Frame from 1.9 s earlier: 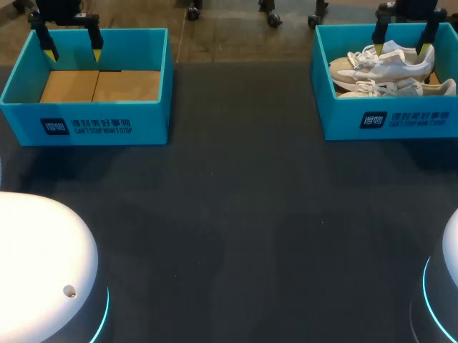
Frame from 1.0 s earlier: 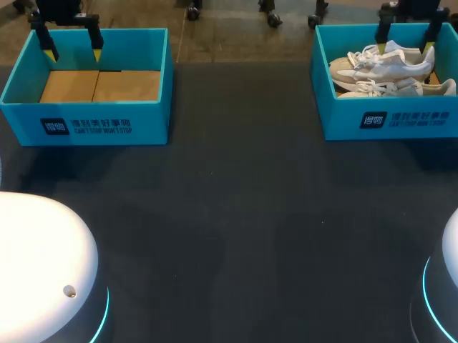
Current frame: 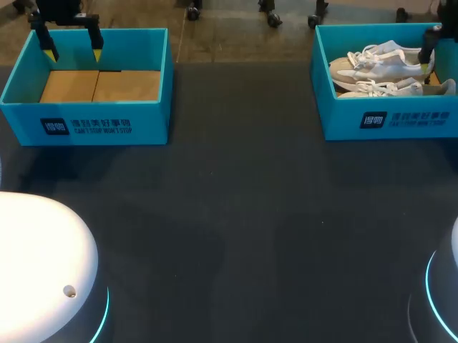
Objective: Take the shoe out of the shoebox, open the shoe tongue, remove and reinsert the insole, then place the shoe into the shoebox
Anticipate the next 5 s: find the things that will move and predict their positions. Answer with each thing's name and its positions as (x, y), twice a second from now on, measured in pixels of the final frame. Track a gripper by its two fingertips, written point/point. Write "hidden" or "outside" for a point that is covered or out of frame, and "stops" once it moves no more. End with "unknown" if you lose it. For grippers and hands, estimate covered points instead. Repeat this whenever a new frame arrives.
white sneaker: (395, 99) (395, 99) (395, 99) (395, 99) (395, 99) (397, 95) (399, 89) (402, 72) (406, 46) (398, 33) (382, 40)
robot's right gripper: (425, 72)/outside (435, 81)/outside (436, 91)/outside (435, 99)/outside (430, 106)/outside (436, 109)/(455, 109) (448, 104)/(453, 104) outside outside outside (452, 50)/outside

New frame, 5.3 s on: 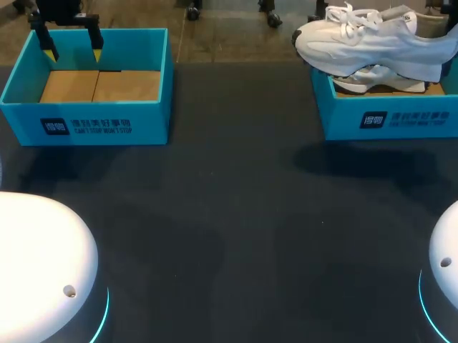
white sneaker: (378, 45) (331, 100) (309, 128) (297, 143) (256, 185) (241, 207) (230, 224) (224, 230) stops
robot's right gripper: (454, 52)/outside (397, 104)/(405, 104) (382, 139)/(389, 140) (368, 152)/(375, 152) (326, 184)/(332, 184) (307, 203)/(313, 203) (297, 218)/(303, 218) (290, 226)/(296, 226) (278, 221)/(305, 221) (282, 197)/(322, 190) (305, 193)/(339, 176)

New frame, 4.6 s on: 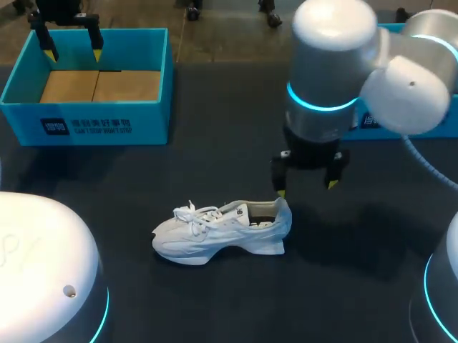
robot's right gripper: (286, 193)/(326, 185) (310, 194)/(342, 177) (339, 208)/(354, 186) (356, 220)/(347, 193) (362, 230)/(342, 195) (362, 244)/(351, 207) (358, 248)/(351, 210) (344, 244)/(340, 210) (319, 237)/(315, 206) (296, 237)/(293, 207) (284, 240)/(281, 210)

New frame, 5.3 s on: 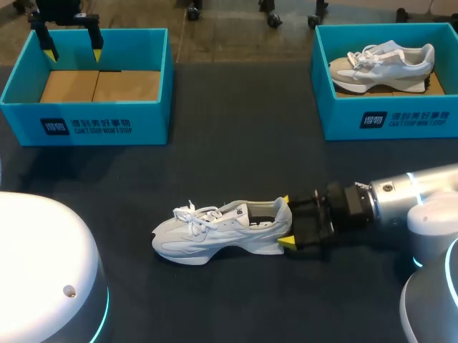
robot's left gripper: (59, 59)/(96, 59) (59, 59)/(96, 59) (59, 59)/(96, 59) (59, 59)/(96, 59) (59, 59)/(96, 59) (59, 59)/(96, 59) (78, 77)/(116, 75) (111, 119)/(153, 115) (129, 132)/(172, 130) (151, 158)/(196, 158) (176, 172)/(220, 174)
robot's right gripper: (278, 242)/(275, 211) (272, 244)/(269, 213) (266, 245)/(263, 214) (263, 243)/(261, 217) (262, 244)/(262, 217) stops

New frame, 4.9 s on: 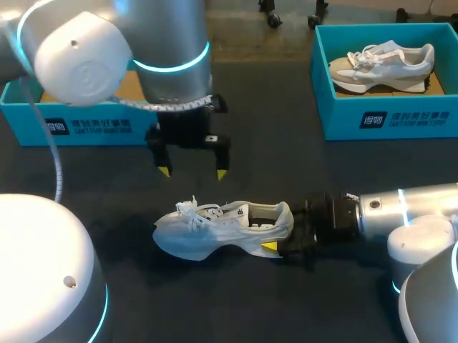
robot's left gripper: (174, 173)/(218, 175) (178, 172)/(223, 174) (194, 187)/(238, 189) (203, 185)/(246, 187) (208, 198)/(250, 200) (213, 205)/(253, 208) (211, 211)/(249, 215) (205, 213)/(242, 219) (203, 211)/(233, 215) (215, 210)/(217, 210) (189, 195)/(191, 195)

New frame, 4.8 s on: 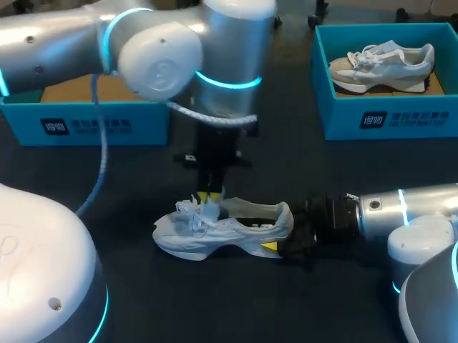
robot's left gripper: (203, 199)/(205, 199) (170, 202)/(172, 202) (160, 220)/(162, 220) (145, 201)/(173, 200) (147, 185)/(184, 193) (176, 174)/(202, 196) (186, 170)/(209, 196) (206, 174)/(213, 203) (217, 180)/(217, 186) (234, 197)/(234, 197) (245, 205)/(245, 206)

